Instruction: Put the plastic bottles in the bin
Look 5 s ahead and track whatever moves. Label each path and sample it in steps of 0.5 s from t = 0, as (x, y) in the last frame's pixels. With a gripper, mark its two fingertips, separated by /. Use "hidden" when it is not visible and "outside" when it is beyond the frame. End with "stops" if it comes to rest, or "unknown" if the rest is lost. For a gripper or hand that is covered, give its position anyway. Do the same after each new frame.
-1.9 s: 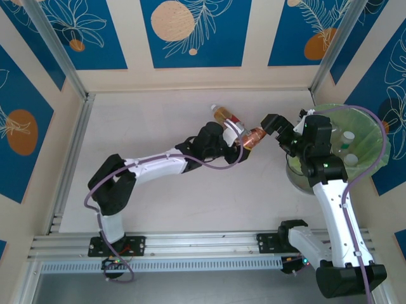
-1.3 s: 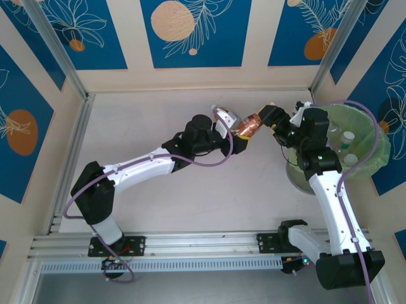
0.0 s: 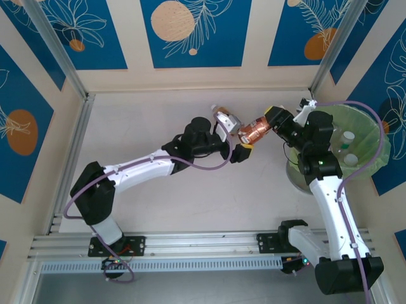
brown coffee bottle: (260, 127) (272, 128) (292, 123) (313, 118) (310, 115) (314, 113) (327, 119) (321, 124) hidden hidden (337, 143)
bin with green liner: (336, 148) (336, 148) (336, 148) (338, 148) (343, 148) (347, 148) (342, 149) (335, 149) stops
robot's left gripper: (239, 129)/(253, 147) (204, 121)/(225, 128) (174, 128)/(195, 126) (165, 134)/(185, 129) (170, 131)/(191, 128) (170, 132)/(190, 129) (172, 133)/(192, 130) (173, 134)/(193, 131) stops
robot's right gripper: (268, 109)/(272, 113) (280, 111)/(285, 116) (302, 105)/(309, 109) (322, 101)/(330, 105) (319, 99)/(329, 102) (316, 94)/(326, 95) (333, 106)/(343, 108) (316, 108)/(325, 110) (358, 102)/(369, 105) (352, 109)/(379, 118) (308, 104)/(336, 107)

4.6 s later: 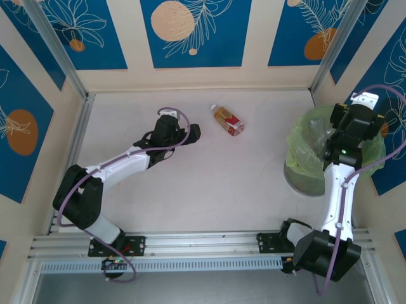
amber tea bottle with red label: (228, 120) (228, 120) (228, 120) (228, 120) (226, 121) (228, 120) (242, 111) (257, 102) (276, 97) (331, 109) (348, 128)
robot's left gripper: (176, 132)/(196, 129) (174, 134)/(195, 131) (161, 138)/(182, 131) (154, 142)/(174, 134) (152, 145)/(172, 136) (152, 146)/(172, 138) (154, 147)/(173, 138) (156, 146)/(176, 138) (161, 145)/(180, 136) (163, 144)/(182, 135) (157, 144)/(175, 135)
robot's right gripper: (348, 107)/(375, 116) (297, 103)/(326, 105) (234, 103)/(256, 99) (221, 113)/(241, 108) (219, 125)/(235, 120) (221, 127)/(232, 123) (225, 120)/(237, 116) (236, 111)/(248, 107) (272, 102)/(288, 100) (325, 118)/(343, 123) (342, 134)/(361, 143)

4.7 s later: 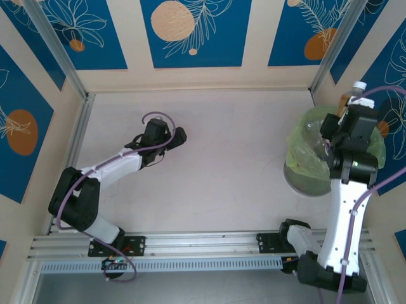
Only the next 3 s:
amber tea bottle with red label: (346, 113) (349, 136) (351, 149) (351, 149) (344, 160) stops
robot's left gripper: (162, 143)/(181, 134) (158, 144)/(175, 135) (155, 143)/(173, 134) (119, 135)/(141, 126) (96, 152)/(118, 143) (108, 147)/(130, 143) (118, 148)/(140, 148)
robot's right gripper: (335, 119)/(353, 125) (340, 135)/(364, 146) (323, 125)/(355, 134) (267, 118)/(293, 118) (244, 147)/(263, 143) (243, 139)/(263, 134) (251, 144)/(270, 140)

